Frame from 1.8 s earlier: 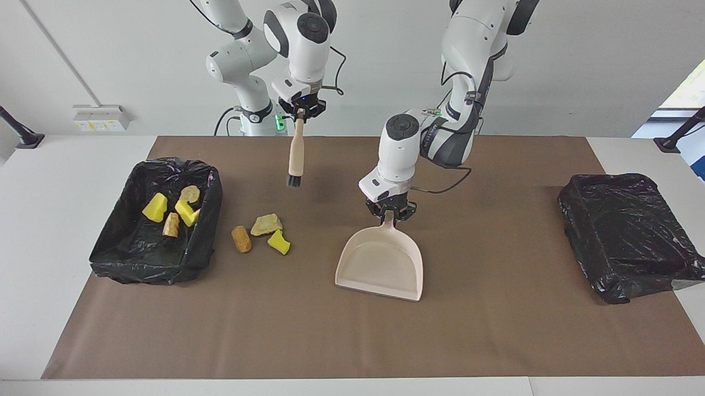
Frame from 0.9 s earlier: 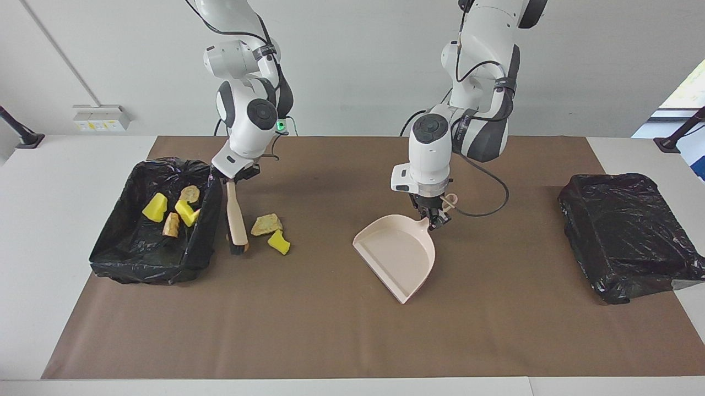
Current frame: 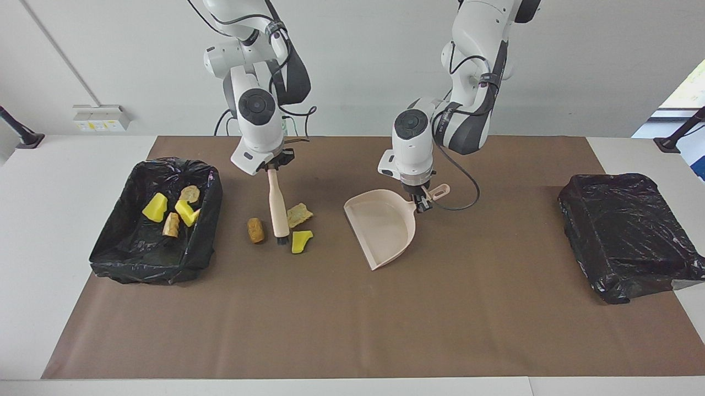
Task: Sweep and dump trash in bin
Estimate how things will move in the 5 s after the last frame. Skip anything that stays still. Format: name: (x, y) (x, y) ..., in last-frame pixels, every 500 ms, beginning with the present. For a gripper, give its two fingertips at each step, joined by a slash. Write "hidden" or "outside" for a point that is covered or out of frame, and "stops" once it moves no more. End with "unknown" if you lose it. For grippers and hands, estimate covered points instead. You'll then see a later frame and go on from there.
wooden-handled brush: (278, 205) (233, 215) (257, 215) (302, 203) (289, 197) (292, 206) (334, 199) (331, 194) (323, 198) (344, 205) (352, 186)
orange-brown bread roll: (256, 230) (256, 230) (273, 221) (317, 215) (323, 215) (323, 215) (350, 207) (362, 204) (370, 204) stops
tan bread chunk: (298, 216) (298, 216) (299, 216) (331, 211) (335, 210) (335, 210) (362, 202) (377, 202) (386, 202) stops
yellow-green sponge piece: (301, 241) (301, 241) (301, 241) (322, 237) (325, 236) (325, 236) (350, 235) (352, 234) (353, 233) (366, 228) (384, 229)
robot's right gripper: (268, 170)/(276, 168) (228, 178)/(237, 178) (251, 178)/(259, 178) (299, 167)/(306, 166) (287, 160)/(295, 160) (281, 171)/(289, 171) (326, 165)/(333, 164) (347, 147)/(354, 146) (305, 167)/(313, 165) (323, 178)/(330, 175) (338, 153)/(345, 150)

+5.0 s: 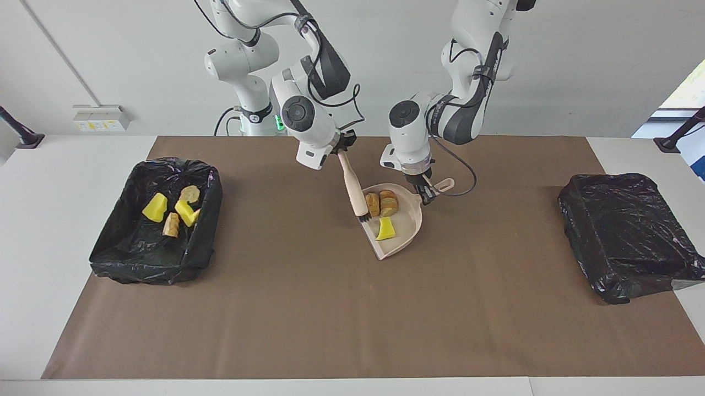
wooden-handled brush: (352, 185) (321, 173) (338, 170) (362, 166) stops
pale pink dustpan: (392, 217) (399, 220) (458, 220) (556, 211) (623, 204) (659, 204) (674, 204) (678, 198) (651, 199) (558, 214) (479, 227)
orange-brown bread roll: (372, 205) (380, 207) (436, 205) (526, 193) (590, 188) (626, 190) (622, 199) (592, 201) (592, 201) hidden (592, 201)
tan bread chunk: (389, 202) (397, 206) (453, 204) (544, 194) (609, 188) (649, 187) (649, 194) (609, 212) (609, 212) hidden (609, 212)
yellow-green sponge piece: (386, 229) (394, 231) (450, 231) (549, 222) (619, 216) (657, 216) (658, 221) (621, 239) stops
robot's left gripper: (421, 196)/(425, 203) (429, 199)/(434, 206) (490, 202)/(496, 210) (592, 189)/(601, 198) (673, 176)/(684, 184) outside outside outside outside (600, 184)/(609, 194) (501, 191)/(511, 199)
robot's right gripper: (337, 152)/(344, 149) (315, 136)/(322, 136) (332, 136)/(340, 136) (363, 136)/(370, 136) (359, 139)/(366, 139) (357, 142)/(364, 142) (351, 145)/(375, 144) (323, 173)/(352, 174) (251, 178)/(284, 180) (213, 153)/(249, 156) (176, 120)/(216, 123)

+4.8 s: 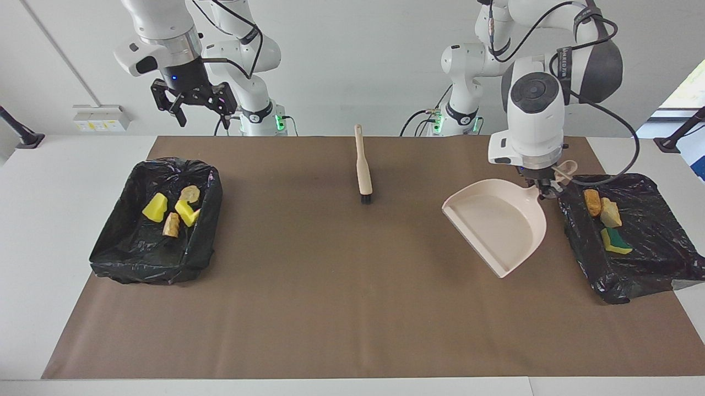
pale pink dustpan: (501, 221) (438, 237) (400, 246) (381, 255) (371, 264) stops
robot's left gripper: (537, 188)/(547, 196) (449, 199)/(460, 205) (401, 207)/(412, 208) (373, 219)/(384, 219) (367, 227)/(378, 227) (366, 230)/(376, 230) (365, 230)/(378, 230) (395, 209)/(428, 210) (469, 163)/(506, 165) (496, 146)/(535, 146) (546, 140)/(585, 141)
robot's right gripper: (186, 125)/(226, 128) (171, 122)/(211, 125) (166, 124)/(205, 127) (164, 124)/(204, 127) (162, 132)/(202, 132) (162, 132)/(203, 132) (156, 132)/(196, 132) stops

